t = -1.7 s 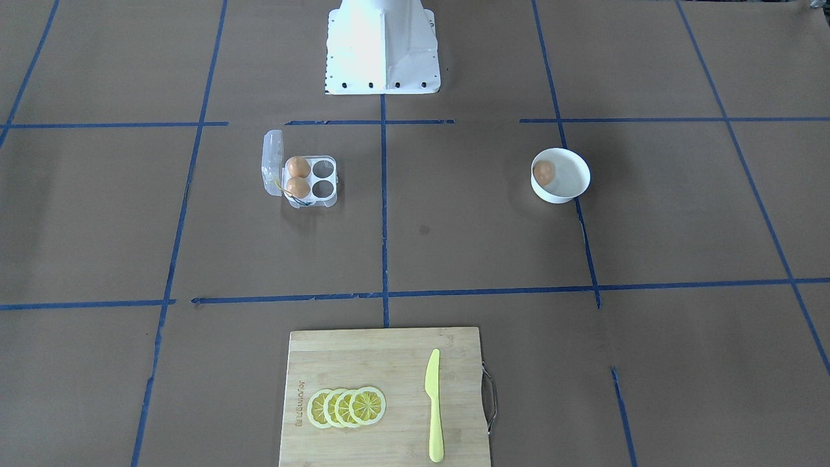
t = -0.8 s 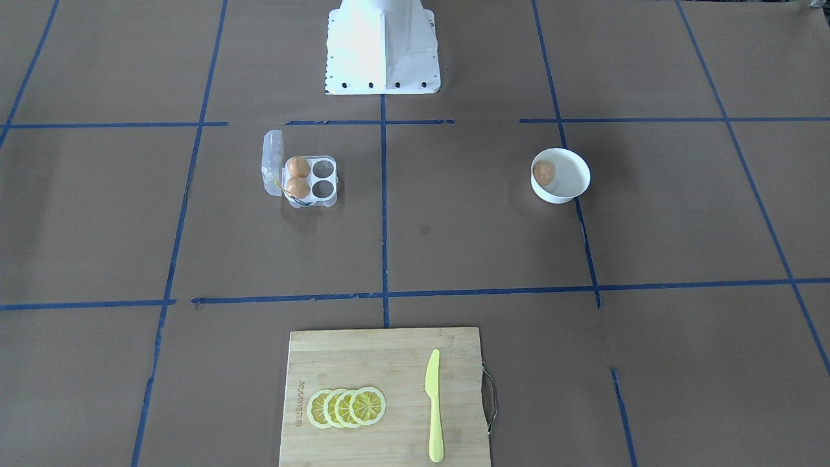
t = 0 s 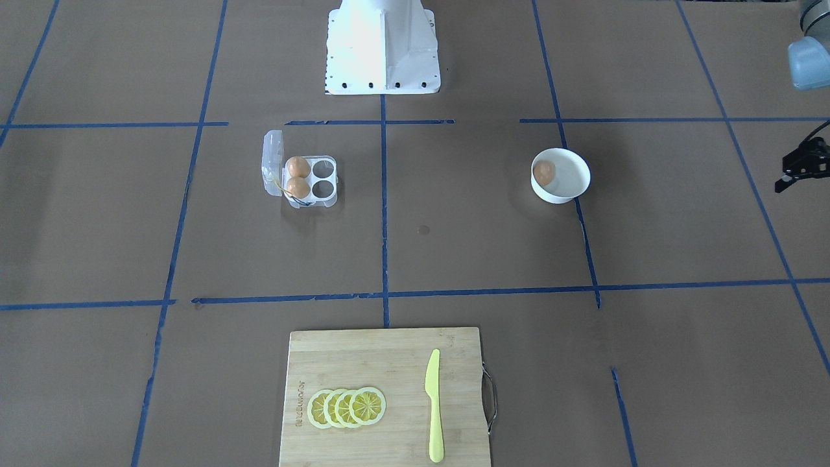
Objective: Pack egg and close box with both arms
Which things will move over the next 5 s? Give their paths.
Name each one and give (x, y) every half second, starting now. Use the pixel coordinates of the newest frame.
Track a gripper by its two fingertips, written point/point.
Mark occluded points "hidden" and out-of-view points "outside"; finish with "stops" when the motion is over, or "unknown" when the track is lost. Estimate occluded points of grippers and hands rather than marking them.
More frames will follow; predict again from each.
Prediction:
robot's left gripper: (828, 208)/(776, 189) (700, 190)/(657, 171) (633, 182)/(593, 169) (598, 176)/(563, 165) (579, 174)/(550, 164) (571, 176)/(544, 167) (567, 179)/(540, 170) (560, 180)/(533, 170) stops

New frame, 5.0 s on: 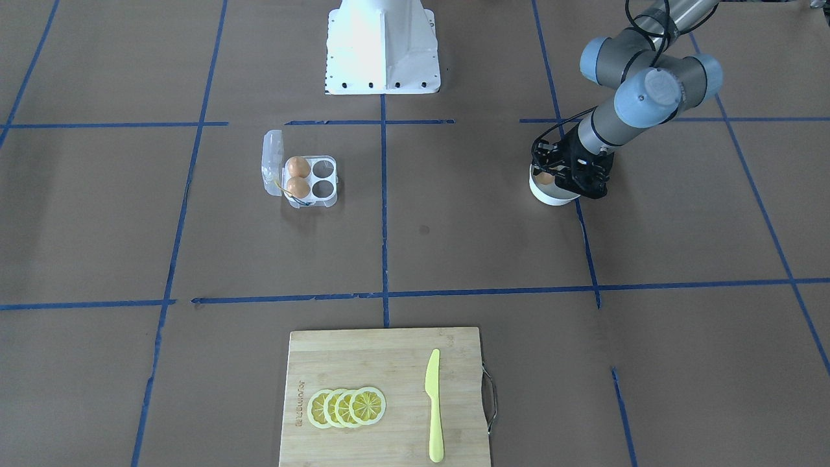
brown egg: (545, 175) (515, 176) (486, 177) (457, 178) (414, 175) (371, 173) (328, 170) (323, 171) stops
robot's left gripper: (555, 180)/(536, 174) (556, 177)/(536, 170) (552, 180)/(532, 173) (474, 183)/(452, 177) (391, 182)/(369, 174) (350, 182)/(329, 173) (336, 178)/(315, 169) (333, 173)/(311, 164) (339, 175)/(301, 160) (346, 182)/(302, 164) (412, 196)/(368, 174)
robot's right gripper: outside outside outside outside outside outside outside outside outside outside (42, 195)/outside

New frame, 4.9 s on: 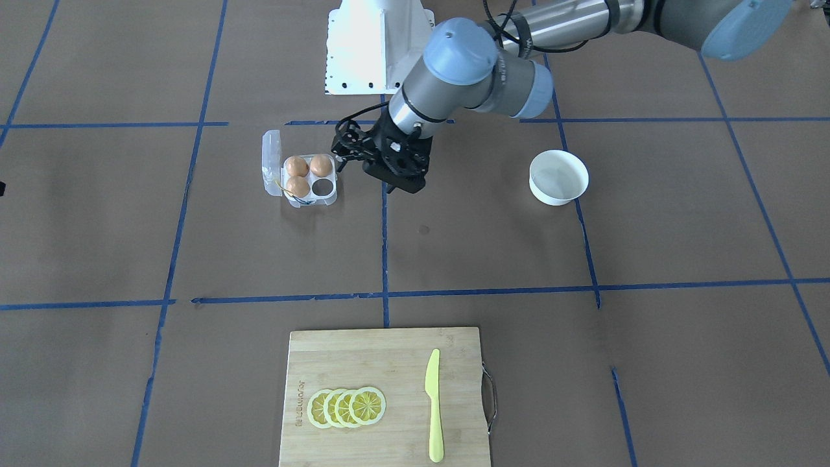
robot's left gripper: (386, 192)/(342, 172) (474, 207)/(430, 183) (501, 218)/(457, 193) (509, 221)/(464, 197) (547, 232)/(501, 208) (662, 253)/(613, 226) outside/(774, 239) outside outside outside outside
robot's right gripper: (4, 195)/outside (154, 198)/(110, 205) (258, 183)/(217, 190) (342, 163)/(298, 168) (328, 156)/(282, 159) (211, 189)/(161, 191) (4, 218)/outside outside outside outside outside

